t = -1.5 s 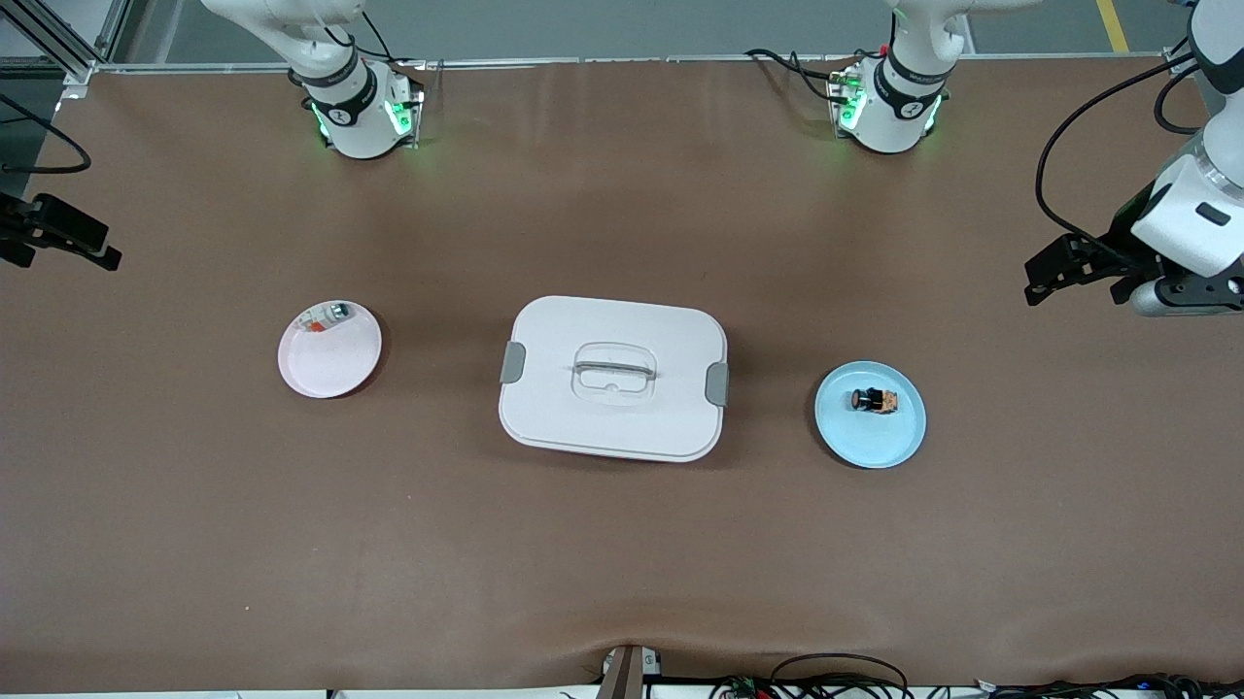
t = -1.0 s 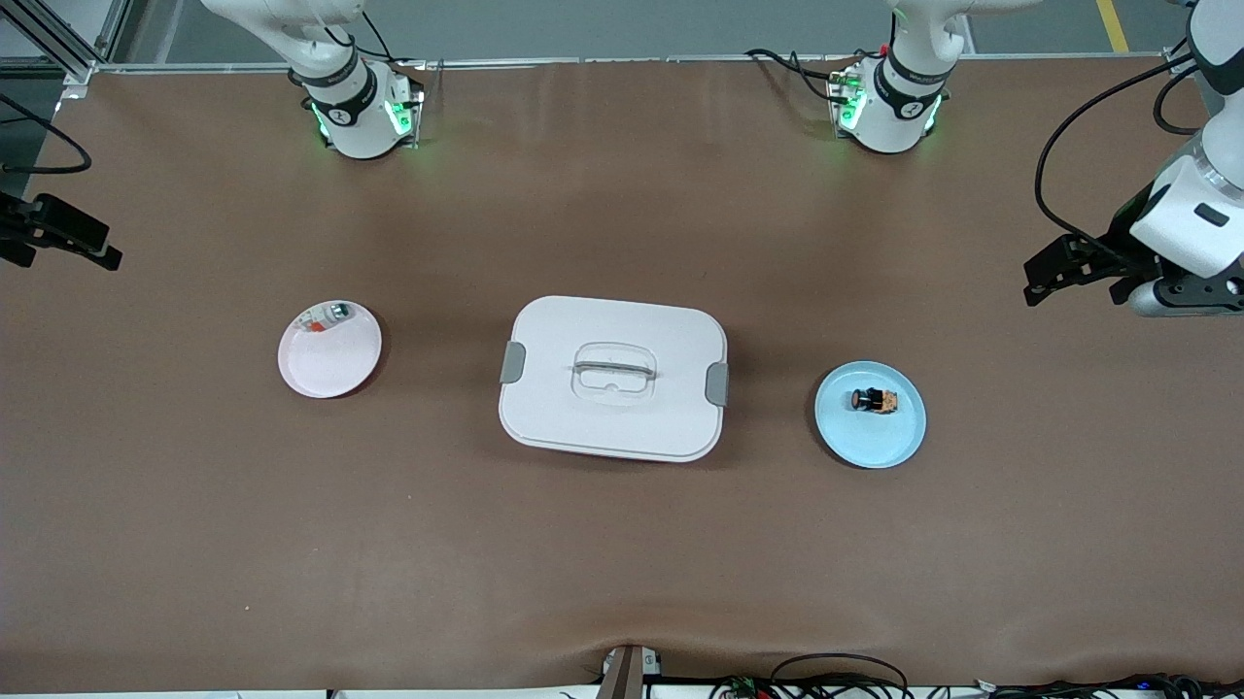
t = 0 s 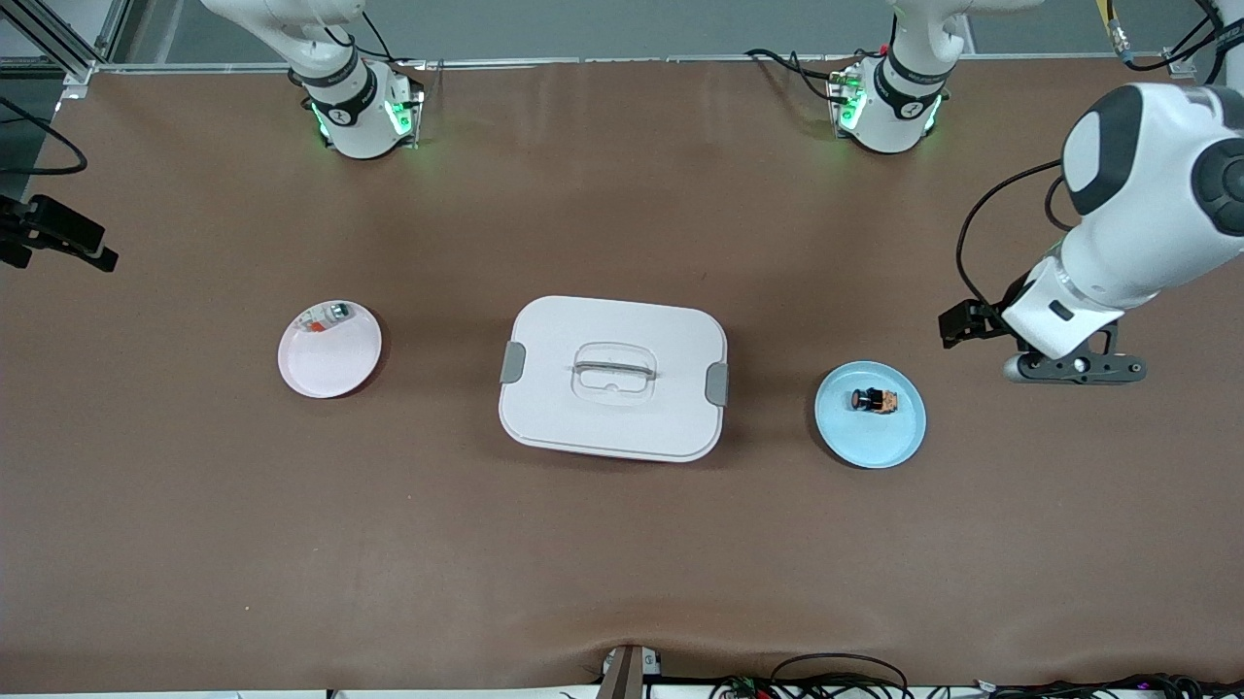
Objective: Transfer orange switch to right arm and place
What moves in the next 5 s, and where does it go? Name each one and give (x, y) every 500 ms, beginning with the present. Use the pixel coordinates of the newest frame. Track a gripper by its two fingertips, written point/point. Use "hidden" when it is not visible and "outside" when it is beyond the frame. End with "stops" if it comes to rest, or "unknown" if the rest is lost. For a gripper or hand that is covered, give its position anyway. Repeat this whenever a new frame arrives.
robot's left gripper: (948, 342)/(1016, 344) (909, 360)/(972, 362) (874, 382)/(933, 385) (860, 393)/(915, 397) (854, 395)/(907, 399) (850, 395)/(902, 400) (850, 399)/(901, 406) (846, 401)/(896, 408) (849, 403)/(887, 409) (849, 403)/(887, 409) (867, 391)/(905, 394)

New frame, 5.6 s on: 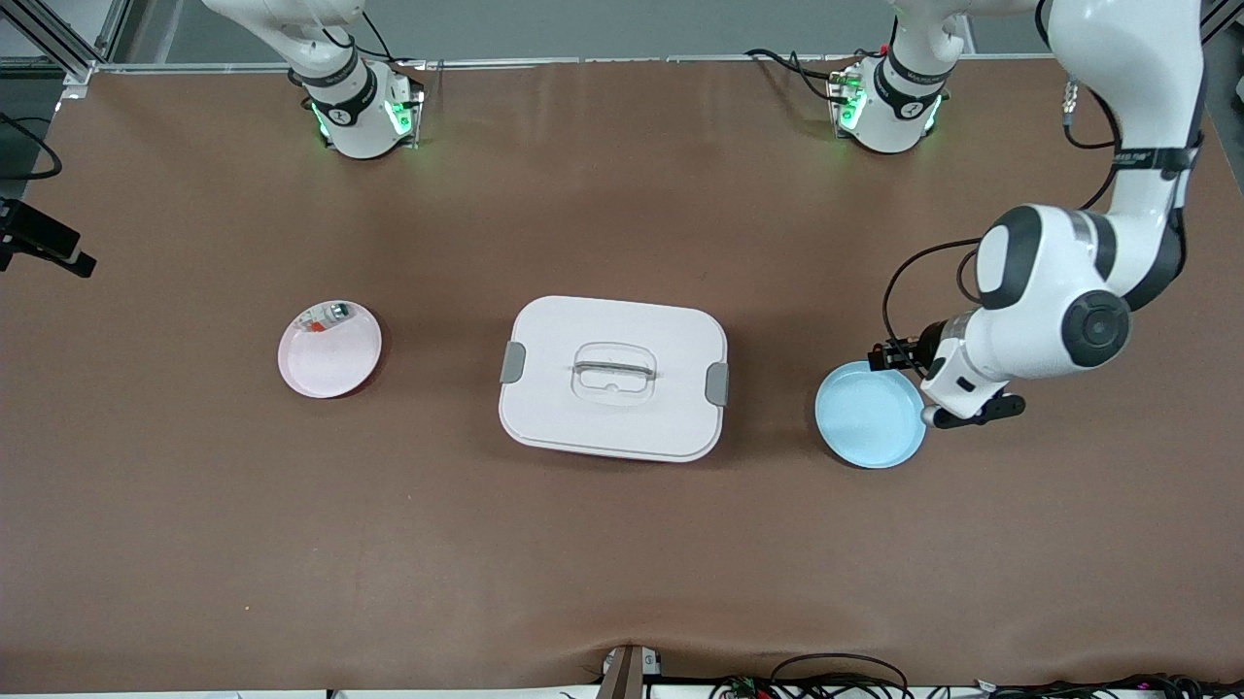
orange and black switch: (902, 357) (863, 332) (794, 298) (721, 283) (646, 246) (585, 208) (559, 204) stops
robot's left gripper: (873, 360)/(913, 351) (840, 349)/(873, 321) (775, 328)/(800, 288) (709, 327)/(724, 280) (630, 290)/(640, 240) (574, 250)/(584, 202) (552, 247)/(561, 201) stops
robot's right gripper: (9, 264)/(88, 270) outside/(69, 266) outside/(80, 254) (95, 248)/(151, 244) (227, 263)/(272, 247) (364, 245)/(411, 221) (454, 242)/(497, 217) (523, 239)/(564, 215) (525, 239)/(565, 216) (524, 243)/(565, 222) (543, 232)/(582, 210)

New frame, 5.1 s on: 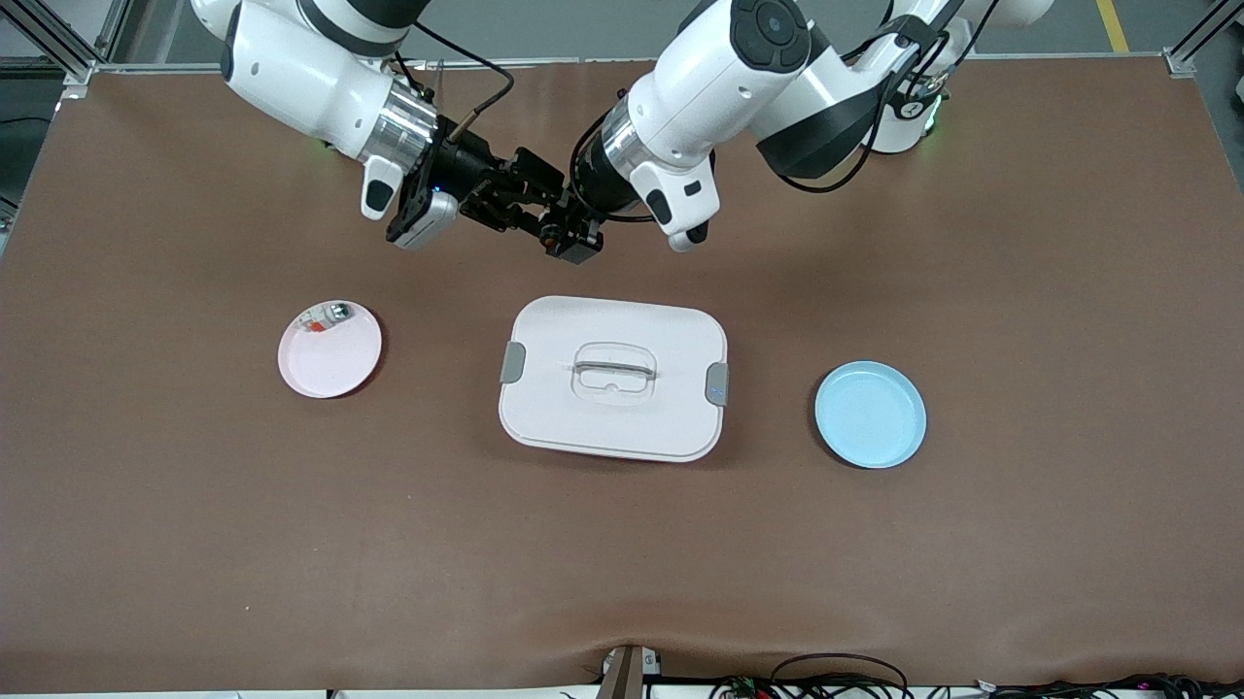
orange and black switch: (558, 204) (558, 205) (554, 215) (546, 232) (458, 261) (341, 294) (267, 320) (276, 333) (295, 347) (311, 362) (327, 361)
robot's left gripper: (552, 250)/(562, 204) (550, 248)/(560, 202) (553, 253)/(563, 200) (568, 265)/(579, 202) (602, 287)/(615, 227) (653, 279)/(680, 229) (747, 301)/(793, 269) (879, 329)/(935, 312) (990, 338)/(1056, 333) (1013, 320)/(1085, 318) (1042, 318)/(1115, 312)
robot's right gripper: (548, 232)/(583, 213) (565, 225)/(580, 217) (565, 226)/(580, 217) (555, 234)/(571, 221) (460, 268)/(477, 250) (308, 308)/(319, 286) (254, 337)/(259, 317) (267, 347)/(274, 328) (289, 363)/(296, 344) (305, 378)/(311, 360) (321, 376)/(327, 359)

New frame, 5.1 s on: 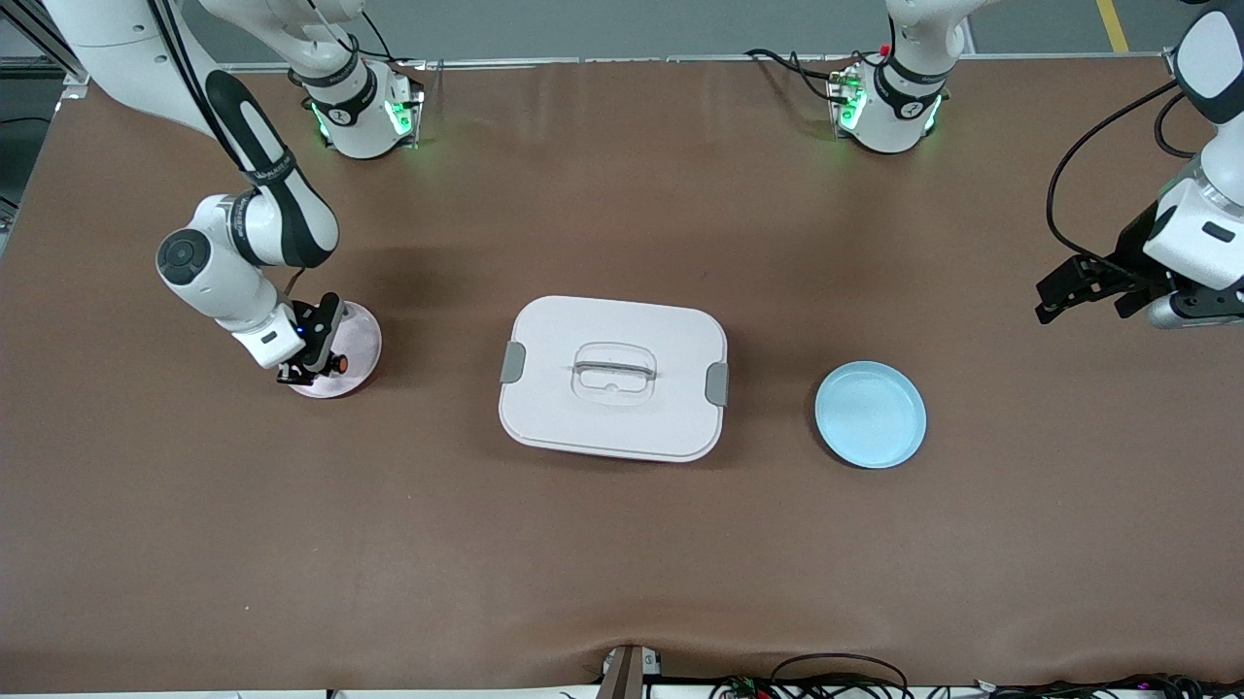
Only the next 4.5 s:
robot's left gripper: (1043, 318)/(1116, 312) (1048, 315)/(1120, 309) (1046, 312)/(1118, 307) (1034, 310)/(1106, 306) (1034, 307)/(1107, 303) (1053, 271)/(1130, 268) (1061, 240)/(1141, 238) stops
robot's right gripper: (321, 375)/(327, 359) (328, 369)/(334, 352) (326, 375)/(336, 345) (320, 382)/(336, 338) (309, 377)/(326, 329) (251, 356)/(284, 307) (171, 319)/(229, 283) (119, 288)/(194, 282) (82, 286)/(162, 284) (58, 275)/(140, 273)

